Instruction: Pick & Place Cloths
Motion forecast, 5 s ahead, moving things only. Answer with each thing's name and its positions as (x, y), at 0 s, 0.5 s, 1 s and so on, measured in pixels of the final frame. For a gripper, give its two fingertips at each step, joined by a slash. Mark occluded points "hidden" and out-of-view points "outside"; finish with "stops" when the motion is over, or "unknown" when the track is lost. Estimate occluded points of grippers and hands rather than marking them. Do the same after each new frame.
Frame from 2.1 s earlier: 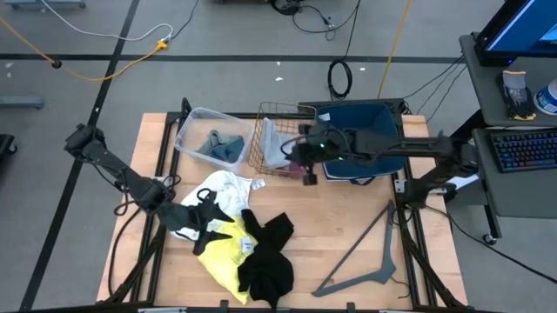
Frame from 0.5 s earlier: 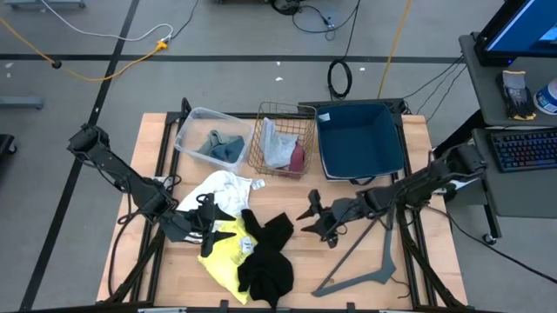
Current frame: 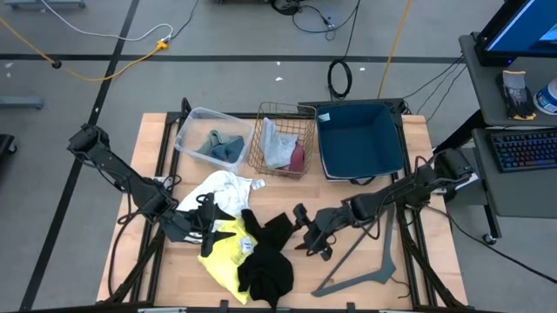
black cloth with white tag: (266, 274) (266, 274) (266, 274) (266, 273) (266, 272) (274, 254) (281, 236) (284, 223) (288, 210) (285, 210) (279, 210)
robot's left gripper: (236, 220)/(236, 234) (236, 220)/(236, 234) (236, 220)/(236, 235) (236, 220)/(236, 235) (236, 220)/(236, 235) (237, 220)/(236, 235) (241, 222)/(239, 238) (247, 212)/(246, 228) (257, 210)/(252, 227) (269, 213)/(262, 233) (279, 205)/(271, 232)
robot's right gripper: (294, 248)/(286, 236) (282, 263)/(273, 250) (277, 257)/(270, 244) (274, 258)/(270, 249) (272, 253)/(272, 253) (276, 243)/(276, 243) (293, 218)/(293, 218) (296, 208)/(296, 208) (292, 199)/(292, 199) (289, 198)/(289, 198) (274, 200)/(274, 200)

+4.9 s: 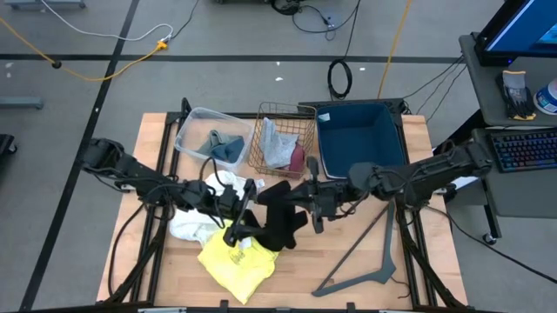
black cloth with white tag: (281, 210) (269, 210) (269, 211) (272, 213) (269, 200) (269, 176) (272, 149) (276, 131) (284, 130) (288, 130) (290, 131)
robot's left gripper: (275, 206)/(267, 232) (284, 200)/(279, 225) (283, 209)/(282, 216) (283, 210)/(282, 210) (277, 191)/(277, 191) (272, 166)/(272, 166) (277, 135)/(277, 135) (275, 115)/(275, 115) (293, 116)/(293, 116) (298, 109)/(298, 109) (288, 117)/(288, 117)
robot's right gripper: (280, 199)/(280, 199) (267, 206)/(267, 206) (268, 211)/(268, 211) (274, 218)/(273, 215) (289, 226)/(285, 213) (309, 224)/(305, 210) (314, 223)/(313, 219) (314, 223)/(314, 223) (313, 223)/(313, 223) (315, 227)/(315, 227) (316, 227)/(316, 227)

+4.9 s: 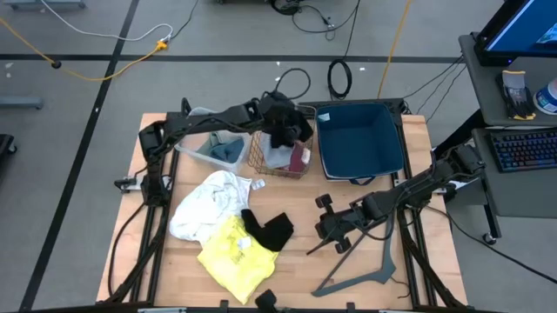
robot's left gripper: (293, 117)/(293, 117) (281, 123)/(281, 123) (284, 132)/(285, 133) (283, 132)/(288, 137) (270, 128)/(279, 141) (262, 127)/(270, 143) (258, 136)/(263, 156) (255, 149)/(258, 171) (241, 165)/(243, 186) (235, 175)/(236, 194) (235, 175)/(236, 195)
robot's right gripper: (315, 227)/(315, 227) (315, 227)/(315, 227) (315, 228)/(315, 228) (315, 228)/(315, 228) (314, 228)/(314, 228) (308, 230)/(308, 230) (301, 236)/(300, 235) (300, 240)/(296, 231) (293, 240)/(289, 228) (288, 241)/(283, 229) (282, 243)/(276, 232)

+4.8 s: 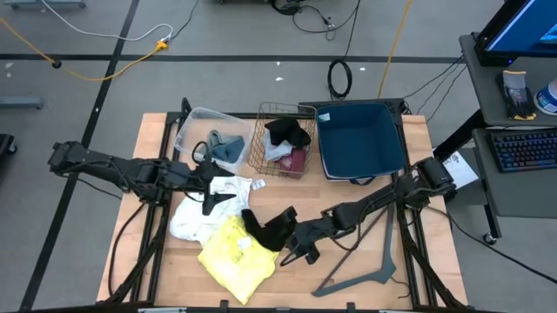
black sock: (269, 231) (268, 231) (267, 231) (266, 230) (272, 218) (287, 207) (288, 203) (293, 203) (292, 205) (288, 211) (285, 209)
robot's left gripper: (235, 176)/(236, 196) (235, 175)/(236, 195) (236, 175)/(237, 195) (236, 176)/(237, 196) (242, 185)/(242, 204) (263, 196)/(262, 217) (276, 201)/(273, 224) (291, 198)/(289, 222) (294, 204)/(290, 228) (293, 210)/(291, 221) (289, 214)/(289, 216)
robot's right gripper: (284, 245)/(278, 234) (280, 236)/(275, 226) (283, 234)/(281, 229) (284, 231)/(283, 231) (286, 215)/(286, 215) (290, 205)/(290, 204) (294, 200)/(294, 200) (293, 202)/(293, 202) (290, 204)/(290, 204) (283, 210)/(283, 210) (287, 218)/(285, 212)

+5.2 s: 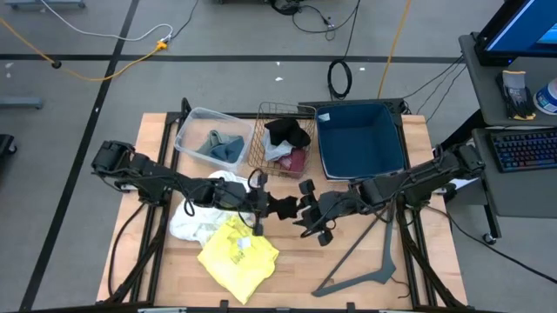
black sock: (284, 207) (269, 183) (253, 155) (236, 144) (228, 140) (227, 143) (229, 146) stops
robot's left gripper: (287, 208)/(287, 209) (275, 184)/(275, 185) (255, 154)/(256, 155) (238, 124)/(239, 125) (228, 130)/(228, 131) (226, 138)/(227, 139) (226, 145)/(228, 146) (223, 141)/(231, 147) (218, 131)/(227, 139) (225, 152)/(230, 164) (232, 192)/(233, 209)
robot's right gripper: (293, 223)/(290, 213) (312, 227)/(308, 215) (325, 228)/(322, 215) stops

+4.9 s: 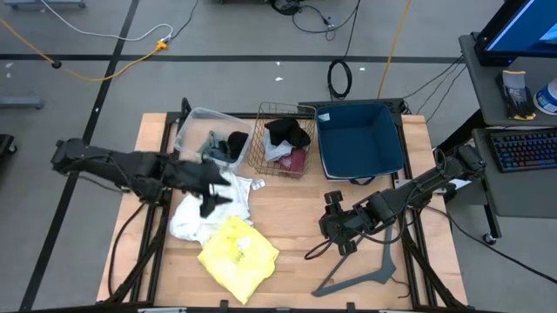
yellow shirt: (238, 259) (238, 259) (238, 259) (242, 260) (245, 261) (249, 262) (259, 252) (269, 243) (278, 233) (274, 196) (274, 170)
robot's left gripper: (231, 184)/(232, 199) (236, 222)/(236, 238) (214, 243)/(222, 254) (206, 251)/(217, 260) (216, 254)/(226, 265) (223, 257)/(227, 260) (248, 269)/(248, 270) (260, 257)/(260, 258) (258, 232)/(258, 233) (250, 197)/(250, 197) (253, 172)/(253, 173)
robot's right gripper: (325, 231)/(322, 218) (325, 231)/(322, 219) (321, 232)/(318, 220) (321, 232)/(317, 220) (318, 234)/(315, 221) (318, 234)/(315, 221) (318, 234)/(315, 221) (318, 234)/(315, 221) (318, 234)/(315, 221) (322, 232)/(318, 220) (309, 230)/(306, 218)

